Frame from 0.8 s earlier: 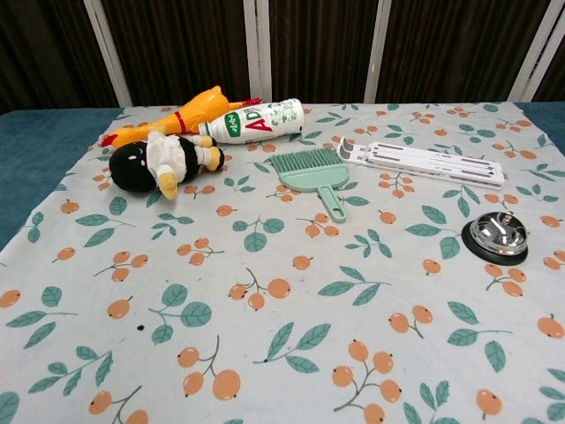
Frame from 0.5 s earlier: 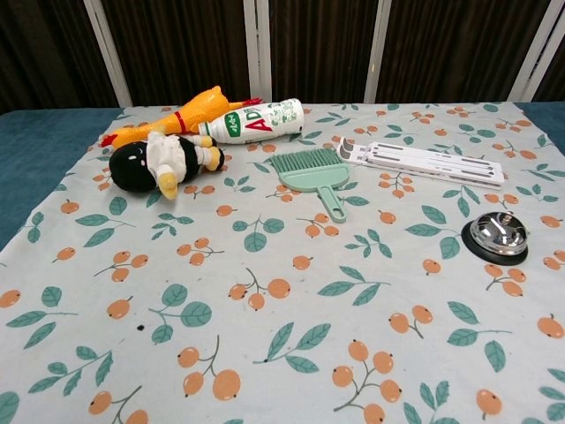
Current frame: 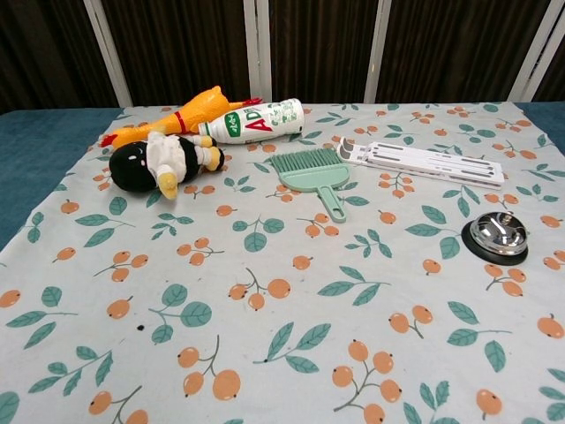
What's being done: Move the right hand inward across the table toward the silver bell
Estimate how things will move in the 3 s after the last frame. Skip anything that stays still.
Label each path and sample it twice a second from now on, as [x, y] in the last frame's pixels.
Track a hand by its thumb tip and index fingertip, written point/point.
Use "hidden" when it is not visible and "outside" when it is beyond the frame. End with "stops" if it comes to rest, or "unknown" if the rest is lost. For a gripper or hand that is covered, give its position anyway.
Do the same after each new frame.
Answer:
right robot hand: outside outside [563, 173]/[525, 138] [532, 196]/[483, 163] [493, 222]/[442, 190] [495, 186]/[442, 152] outside

